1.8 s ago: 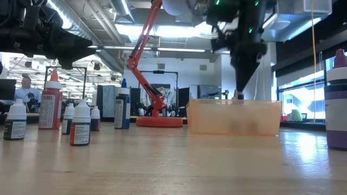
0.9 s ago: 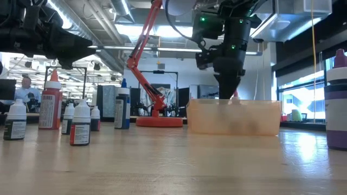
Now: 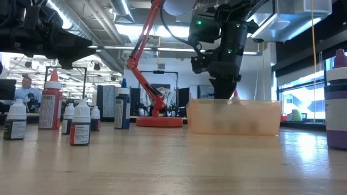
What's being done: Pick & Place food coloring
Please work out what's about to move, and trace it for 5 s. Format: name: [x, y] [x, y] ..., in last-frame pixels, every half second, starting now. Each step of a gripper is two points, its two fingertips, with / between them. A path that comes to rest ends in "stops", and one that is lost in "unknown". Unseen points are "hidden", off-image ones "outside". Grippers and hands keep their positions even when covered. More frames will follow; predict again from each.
large purple food coloring bottle: [338, 104] [338, 104] [338, 104] [338, 104] [338, 104] [338, 104] [338, 104] [338, 104] [334, 83] [311, 54] [229, 58]
robot's right gripper: [216, 113]/[217, 113] [214, 93]/[215, 94] [268, 67]/[264, 71] [272, 62]/[270, 65] [280, 58]/[276, 63] outside/[283, 33] [339, 32]/[307, 54] outside/[325, 80] outside/[332, 85] [307, 9]/[295, 16] [229, 44]/[228, 45]

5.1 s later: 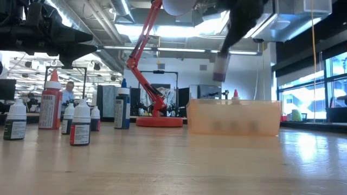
large purple food coloring bottle: [221, 64] [223, 97] [224, 109] [224, 112] stops
robot's right gripper: [223, 52]/[223, 53] [223, 84]/[224, 84] [226, 96]/[227, 95] [226, 97]/[227, 95] [226, 97]/[227, 95] [227, 97]/[228, 96] [227, 98]/[228, 96] [221, 85]/[223, 84] [294, 49]/[278, 59] outside outside

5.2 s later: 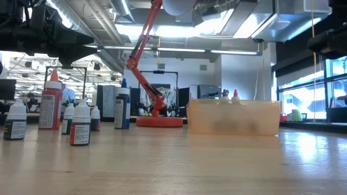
small white-capped dropper bottle: hidden hidden hidden [309, 68] [224, 69] [231, 88] [239, 106] [245, 121] stops
robot's right gripper: outside outside outside [310, 61]/[303, 62] [226, 63]/[224, 63] [228, 98]/[227, 98] [244, 114]/[243, 114] [246, 116]/[243, 115] [247, 102]/[244, 102] [299, 59]/[290, 68] outside

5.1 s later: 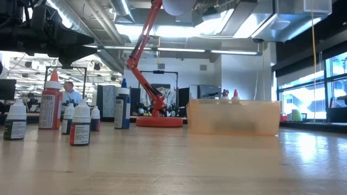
small white-capped dropper bottle: hidden hidden hidden hidden hidden hidden hidden hidden [299, 60] [228, 85] [224, 107]
robot's right gripper: outside outside outside outside outside outside outside outside [267, 40]/[263, 42] [225, 82]/[224, 82] [223, 112]/[222, 111]

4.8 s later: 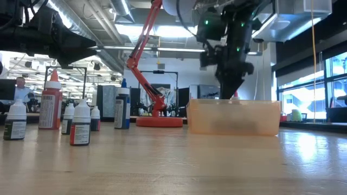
robot's left gripper: [97, 53]/[96, 45] [97, 53]/[96, 45] [97, 53]/[96, 45] [97, 53]/[96, 45] [97, 53]/[96, 45] [97, 53]/[96, 45] [97, 53]/[96, 45] [97, 53]/[96, 45] [97, 53]/[96, 45] [97, 53]/[96, 45] [97, 49]/[91, 36]
robot's right gripper: [223, 106]/[222, 105] [225, 116]/[224, 116] [226, 116]/[225, 116] [228, 117]/[226, 116] [221, 74]/[221, 77] [259, 37]/[250, 47] [263, 48]/[254, 55] stops

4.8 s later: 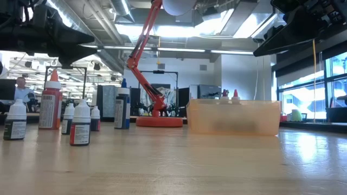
large blue food coloring bottle: [123, 106] [123, 106] [123, 106] [123, 106] [123, 106] [123, 106] [145, 89] [172, 69] [211, 43] [231, 70] [237, 99]
robot's left gripper: [97, 51]/[94, 40] [98, 42]/[93, 26] [122, 58]/[125, 48] [129, 76]/[133, 72] [121, 96]/[127, 95] [122, 96]/[127, 95] [127, 92]/[129, 91] [170, 58]/[173, 55] [201, 27]/[202, 19] [222, 56]/[224, 50] [227, 84]/[231, 78]
robot's right gripper: [263, 49]/[254, 55] [264, 49]/[254, 55] [264, 49]/[254, 55] [264, 49]/[254, 55] [264, 49]/[254, 55] [264, 50]/[254, 56] [264, 50]/[254, 55] [264, 50]/[254, 55] [264, 50]/[254, 55] [264, 56]/[254, 61] [264, 61]/[254, 65]

